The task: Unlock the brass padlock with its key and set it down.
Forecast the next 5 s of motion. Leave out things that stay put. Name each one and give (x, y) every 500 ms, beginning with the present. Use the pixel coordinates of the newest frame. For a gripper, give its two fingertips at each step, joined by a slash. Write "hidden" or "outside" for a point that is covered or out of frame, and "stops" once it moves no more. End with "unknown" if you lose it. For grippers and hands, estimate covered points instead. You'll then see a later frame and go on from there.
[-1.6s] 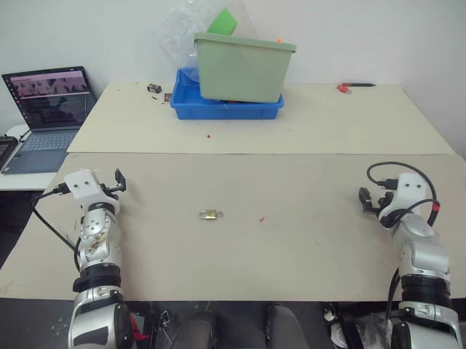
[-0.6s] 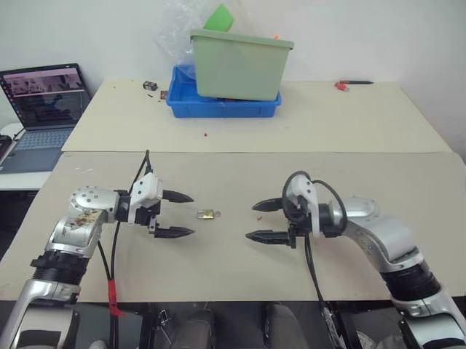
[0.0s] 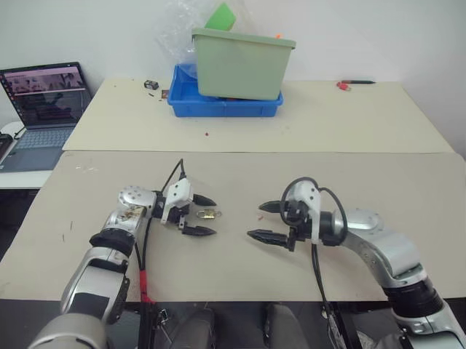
brass padlock: (208, 214) (206, 214) (208, 210) (221, 194) (223, 201) (226, 202) (229, 203) (225, 201) (224, 201) (231, 206) (231, 206)
small silver key: (218, 214) (217, 214) (219, 210) (232, 191) (234, 199) (236, 200) (239, 202) (236, 200) (235, 199) (242, 204) (242, 204)
left gripper: (217, 205)/(217, 233) (213, 207)/(214, 225) (213, 206)/(214, 215) (227, 188)/(227, 198) (229, 194)/(228, 206) (231, 195)/(230, 207) (234, 196)/(233, 208) (231, 193)/(230, 206) (230, 193)/(229, 205) (237, 197)/(235, 210) (237, 197)/(235, 210)
right gripper: (258, 207)/(247, 233) (260, 204)/(248, 229) (265, 199)/(251, 222) (277, 185)/(261, 201) (268, 193)/(255, 203) (253, 197)/(246, 203) (239, 201)/(237, 203) (235, 200)/(234, 199) (234, 199)/(233, 198) (238, 192)/(235, 190) (237, 199)/(234, 197)

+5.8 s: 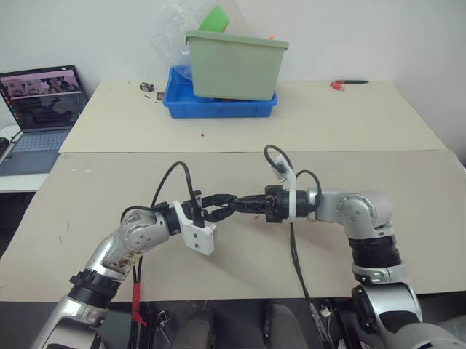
brass padlock: (231, 206) (233, 204) (236, 202) (239, 203) (239, 204) (239, 207) (238, 203) (237, 206) (238, 214) (254, 216) (258, 223)
small silver key: (242, 204) (245, 202) (247, 201) (252, 203) (252, 204) (252, 207) (250, 205) (250, 208) (251, 217) (267, 219) (270, 225)
left gripper: (237, 196)/(235, 210) (236, 192)/(235, 204) (235, 187)/(236, 197) (232, 187)/(233, 192) (231, 201)/(231, 203) (233, 205)/(233, 208) (235, 206)/(235, 208) (235, 205)/(235, 208) (236, 204)/(236, 207) (222, 201)/(222, 203) (230, 214)/(230, 217)
right gripper: (231, 207)/(228, 204) (233, 205)/(230, 203) (236, 204)/(234, 202) (241, 206)/(238, 205) (240, 208)/(238, 206) (240, 211)/(238, 209) (239, 209)/(237, 207) (238, 211)/(237, 210) (241, 220)/(239, 219) (258, 222)/(256, 220) (261, 228)/(259, 226)

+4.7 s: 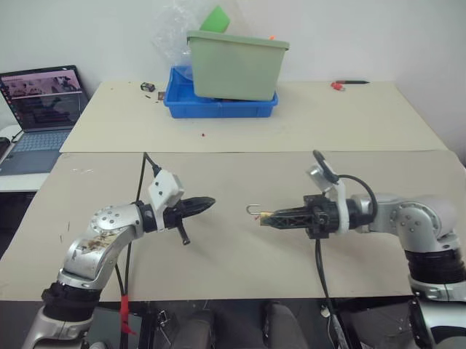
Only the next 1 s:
brass padlock: (262, 216) (256, 225) (257, 227)
small silver key: (275, 219) (268, 228) (267, 230)
left gripper: (216, 199)/(216, 201) (234, 220)/(234, 223) (232, 225)/(232, 227)
right gripper: (266, 222)/(264, 220) (260, 230)/(257, 227) (261, 228)/(256, 222)

